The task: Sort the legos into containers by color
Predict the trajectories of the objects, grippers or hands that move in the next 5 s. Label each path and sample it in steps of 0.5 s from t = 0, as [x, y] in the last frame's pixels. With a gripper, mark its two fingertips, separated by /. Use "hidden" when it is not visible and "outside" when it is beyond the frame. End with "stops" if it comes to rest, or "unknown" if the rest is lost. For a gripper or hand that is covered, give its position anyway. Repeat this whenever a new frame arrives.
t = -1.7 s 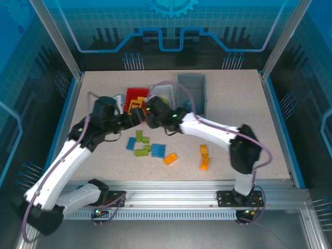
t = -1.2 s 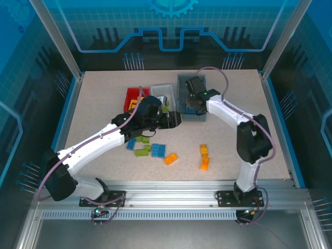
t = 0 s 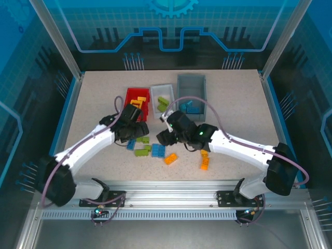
long green brick: [139, 136] [139, 136] [139, 136] [141, 131] [150, 107] [163, 99] [166, 98] stops
robot's left gripper: [130, 136]/[144, 131] [132, 131]/[145, 130] [136, 133]/[144, 132] [137, 132]/[142, 132] [148, 98]/[153, 97] [160, 95]/[166, 93] [159, 91]/[170, 90] [144, 114]/[156, 111] [106, 135]/[117, 129] [105, 135]/[117, 129] [102, 137]/[114, 130]
robot's right gripper: [160, 135]/[171, 127] [151, 144]/[162, 135] [151, 143]/[162, 134] [152, 141]/[163, 133] [169, 115]/[183, 111] [171, 109]/[185, 106] [178, 117]/[191, 115] [174, 132]/[188, 127] [144, 147]/[156, 138] [123, 144]/[134, 138] [125, 146]/[136, 143]

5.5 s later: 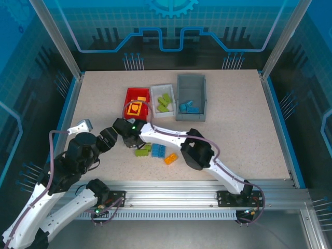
long orange brick: [171, 159] [171, 159] [171, 159] [171, 159] [171, 159] [171, 159] [171, 159] [170, 158] hidden [135, 99] [135, 99]
robot's left gripper: [101, 137]/[113, 130] [137, 121]/[150, 117] [165, 126]/[178, 125] [168, 129]/[181, 129] [168, 148]/[181, 155] [169, 153]/[180, 163] [169, 154]/[177, 161] [169, 146]/[174, 150] [136, 101]/[141, 101] [130, 96]/[140, 94] [130, 94]/[141, 91]
robot's right gripper: [132, 141]/[137, 140] [183, 94]/[188, 94] [192, 100]/[198, 100] [188, 94]/[198, 94] [197, 128]/[210, 126] [203, 143]/[215, 141] [201, 144]/[213, 142] [194, 144]/[205, 140] [162, 134]/[172, 129] [146, 131]/[157, 126] [152, 154]/[165, 148]

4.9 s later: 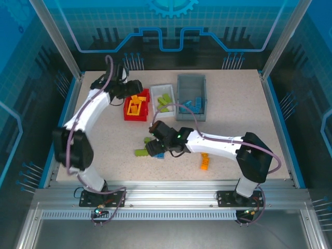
long blue brick: [161, 151] hidden hidden [164, 153] hidden [187, 95] [184, 95] stops
robot's left gripper: [129, 92]/[140, 89] [128, 125]/[139, 121] [124, 141]/[134, 136] [130, 140]/[139, 134] [159, 128]/[170, 126] [177, 128]/[190, 131] [187, 141]/[202, 145] [197, 151]/[213, 152] [199, 155]/[208, 155] [190, 142]/[195, 142] [141, 111]/[146, 110]
robot's right gripper: [150, 148]/[163, 142] [154, 162]/[167, 156] [157, 153]/[167, 150] [169, 150]/[174, 149] [187, 101]/[192, 101] [184, 93]/[191, 95] [187, 81]/[197, 83] [223, 122]/[237, 123] [231, 134]/[245, 137] [220, 137]/[232, 138] [176, 147]/[187, 141]

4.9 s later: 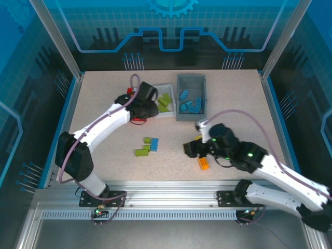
small green brick: [147, 140] [147, 140] hidden hidden hidden [147, 140] [148, 141] hidden hidden [153, 132] [153, 132]
robot's left gripper: [149, 113]/[154, 112] [134, 110]/[139, 109] [130, 106]/[140, 104] [128, 111]/[140, 109] [120, 122]/[131, 118] [116, 129]/[127, 124] [116, 129]/[127, 124] [115, 130]/[126, 125] [117, 131]/[128, 126] [130, 126]/[140, 122] [136, 125]/[146, 121]
robot's right gripper: [185, 144]/[195, 139] [160, 141]/[171, 135] [156, 140]/[168, 135] [153, 144]/[165, 142] [145, 139]/[156, 137] [142, 139]/[150, 133] [144, 140]/[151, 135] [147, 145]/[154, 139] [149, 140]/[154, 137] [160, 100]/[166, 98] [162, 105]/[171, 102]

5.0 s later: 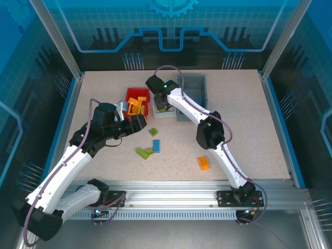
stepped orange brick: [203, 163] [203, 163] [203, 163] [203, 163] [203, 163] [203, 163] [203, 163] [203, 163] [203, 163] [195, 156] [177, 137]
small green brick: [153, 132] [153, 132] hidden hidden hidden [161, 98] [159, 100] stops
robot's left gripper: [136, 125]/[146, 121] [135, 127]/[144, 122] [130, 130]/[140, 125] [130, 130]/[140, 126] [130, 130]/[140, 126] [138, 127]/[148, 122] [149, 120]/[160, 118] [153, 129]/[165, 127] [189, 158]/[204, 157] [196, 164]/[211, 162] [201, 164]/[206, 164]
robot's right gripper: [162, 105]/[171, 102] [155, 108]/[165, 104] [147, 134]/[159, 128] [150, 134]/[156, 130] [152, 127]/[156, 125] [159, 95]/[164, 94] [157, 97]/[164, 96] [159, 92]/[169, 89] [196, 120]/[210, 115] [212, 138]/[225, 134] [221, 142]/[234, 139]

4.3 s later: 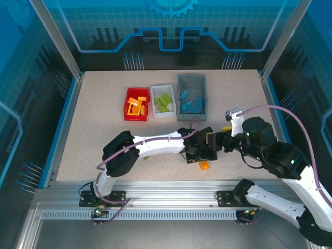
stepped orange brick: [203, 163] [184, 145] [165, 126] [147, 108] [139, 98] [142, 100] stops
long blue brick: hidden hidden hidden [156, 146] [156, 146] [156, 146] [156, 146] [156, 146] [162, 138] [175, 118] [187, 100]
robot's left gripper: [196, 161]/[212, 159] [199, 166]/[208, 164] [191, 157]/[197, 156] [146, 108]/[151, 105] [136, 96]/[139, 93] [135, 96]/[142, 90] [133, 107]/[142, 101] [125, 134]/[134, 130] [125, 136]/[134, 132] [134, 134]/[143, 130] [162, 119]/[172, 118]
robot's right gripper: [208, 134]/[222, 129] [217, 141]/[231, 137] [226, 151]/[239, 149] [188, 140]/[200, 136] [167, 129]/[178, 125] [164, 131]/[176, 127] [157, 150]/[170, 147] [152, 144]/[162, 144] [155, 144]/[161, 144] [169, 126]/[173, 126] [186, 93]/[190, 93]

